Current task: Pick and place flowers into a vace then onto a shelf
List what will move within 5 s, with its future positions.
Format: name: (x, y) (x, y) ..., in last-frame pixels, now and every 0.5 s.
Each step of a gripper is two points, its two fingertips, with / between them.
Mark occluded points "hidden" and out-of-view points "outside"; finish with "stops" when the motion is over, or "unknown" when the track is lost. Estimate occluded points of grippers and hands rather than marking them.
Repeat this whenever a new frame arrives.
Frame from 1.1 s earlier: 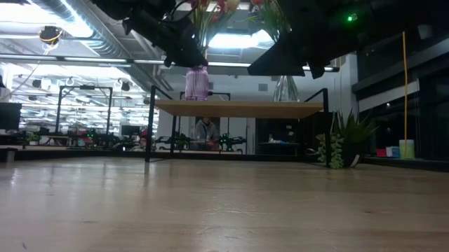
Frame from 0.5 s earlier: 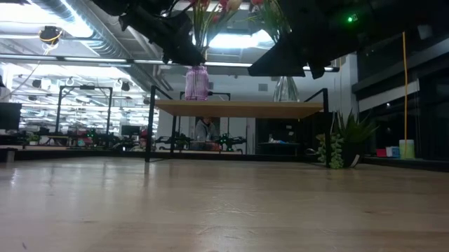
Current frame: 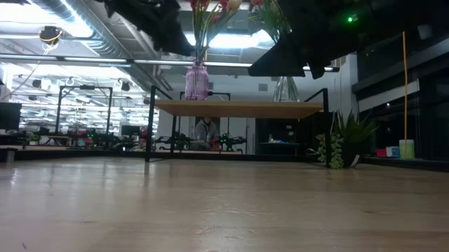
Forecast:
robot's left gripper: (190, 56)/(194, 53) (166, 36)/(166, 33) (135, 34)/(135, 33) (125, 42)/(125, 42) (123, 48)/(123, 48) (127, 55)/(127, 55) stops
robot's right gripper: (249, 70)/(249, 71) (251, 66)/(251, 67) (252, 67)/(253, 67) (240, 60)/(240, 60) (232, 63)/(232, 63) (234, 53)/(234, 53) (290, 42)/(290, 42) (328, 57)/(328, 57) (328, 59)/(328, 59) (339, 49)/(339, 49) (340, 48)/(339, 49)

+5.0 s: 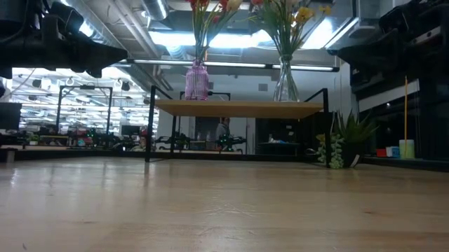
robot's right gripper: (340, 48)/(339, 49) (341, 49)/(340, 49) (373, 29)/(373, 30) (381, 42)/(380, 42) stops

